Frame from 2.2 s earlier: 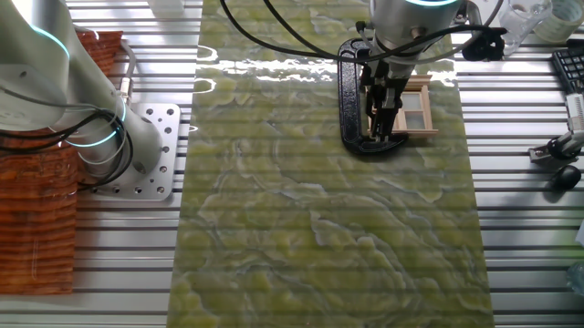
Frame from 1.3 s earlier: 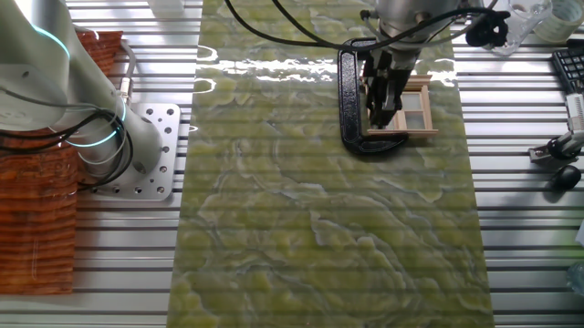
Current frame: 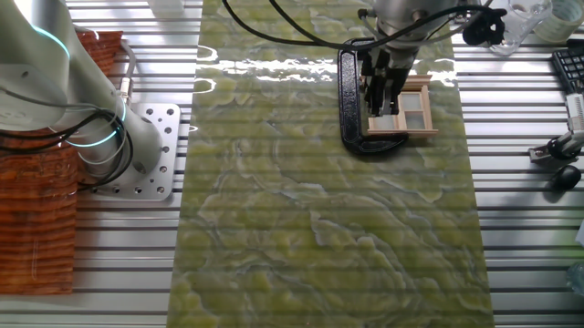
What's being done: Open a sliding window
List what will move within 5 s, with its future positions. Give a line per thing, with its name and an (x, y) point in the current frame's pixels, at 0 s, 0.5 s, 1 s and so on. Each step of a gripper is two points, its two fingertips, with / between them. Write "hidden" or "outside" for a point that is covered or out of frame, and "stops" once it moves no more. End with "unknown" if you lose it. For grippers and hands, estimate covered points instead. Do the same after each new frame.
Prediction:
gripper: (371, 113)/(371, 113) (372, 112)/(372, 112) (372, 110)/(372, 110) (376, 106)/(376, 106) (374, 103)/(374, 103) (375, 103)/(375, 103) (379, 103)/(379, 103) (380, 100)/(380, 100) (381, 99)/(381, 99) (391, 96)/(391, 96) (405, 91)/(405, 91)

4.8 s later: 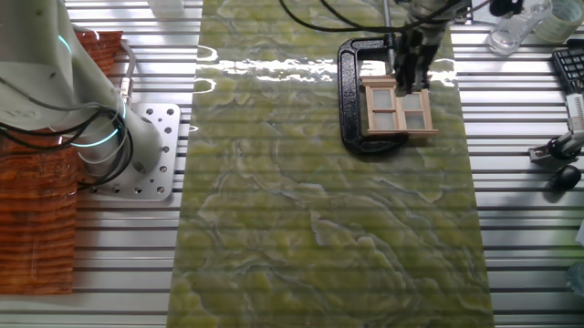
gripper: (403, 92)/(403, 92) (412, 98)/(412, 98) (417, 95)/(417, 95) (414, 102)/(414, 102) (412, 105)/(412, 105) (412, 106)/(412, 106) (413, 106)/(413, 106) (411, 108)/(411, 108) (413, 110)/(413, 110) stops

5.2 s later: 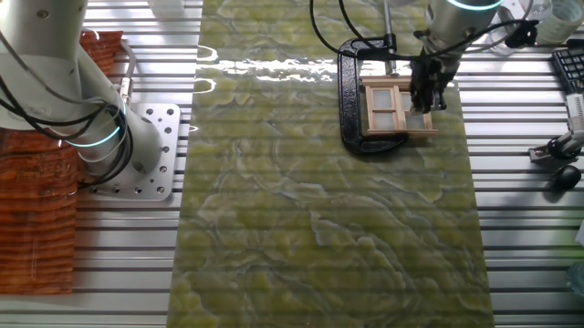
gripper: (415, 113)/(415, 113) (415, 113)/(415, 113) (416, 113)/(416, 113) (417, 112)/(417, 112) (416, 113)/(416, 113) (416, 113)/(416, 113) (416, 112)/(416, 112) (416, 111)/(416, 111) (415, 111)/(415, 111) (411, 104)/(411, 104) (411, 90)/(411, 90)

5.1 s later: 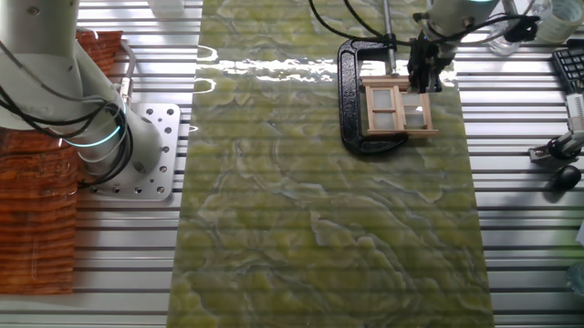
gripper: (411, 90)/(411, 90) (421, 102)/(421, 102) (424, 110)/(424, 110) (423, 107)/(423, 109) (420, 98)/(423, 116) (418, 84)/(423, 122) (417, 82)/(421, 122) (416, 84)/(421, 123) (414, 85)/(419, 124) stops

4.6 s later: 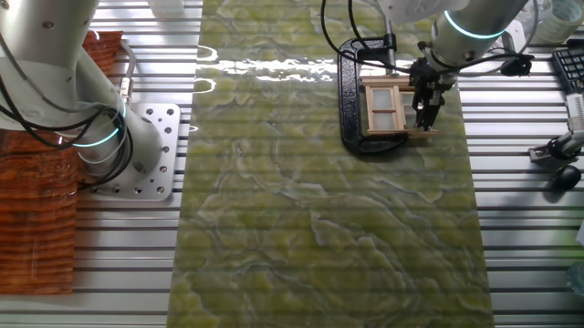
gripper: (412, 86)/(417, 125) (411, 88)/(417, 127) (411, 88)/(417, 127) (410, 88)/(416, 127) (408, 86)/(414, 126) (408, 86)/(413, 125) (408, 84)/(413, 124) (408, 81)/(413, 121) (408, 80)/(414, 114) (411, 90)/(416, 112) (416, 109)/(416, 111)

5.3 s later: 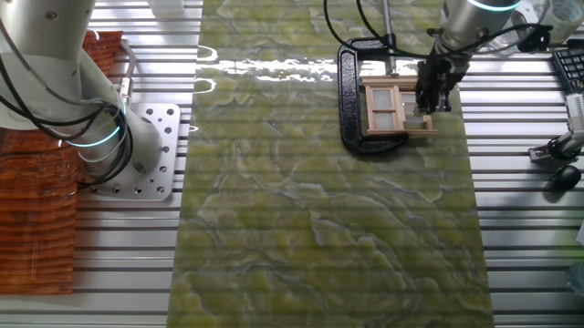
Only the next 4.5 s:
small wooden window sash: (414, 120) (414, 120) (414, 120) (414, 120) (414, 120) (414, 120) (414, 116) (414, 112) stops
gripper: (418, 114)/(418, 114) (417, 121)/(417, 121) (417, 123)/(417, 123) (416, 125)/(416, 125) (416, 126)/(416, 126) (416, 126)/(416, 126) (415, 125)/(415, 125) (415, 122)/(415, 122) (414, 118)/(414, 118) (414, 115)/(414, 115)

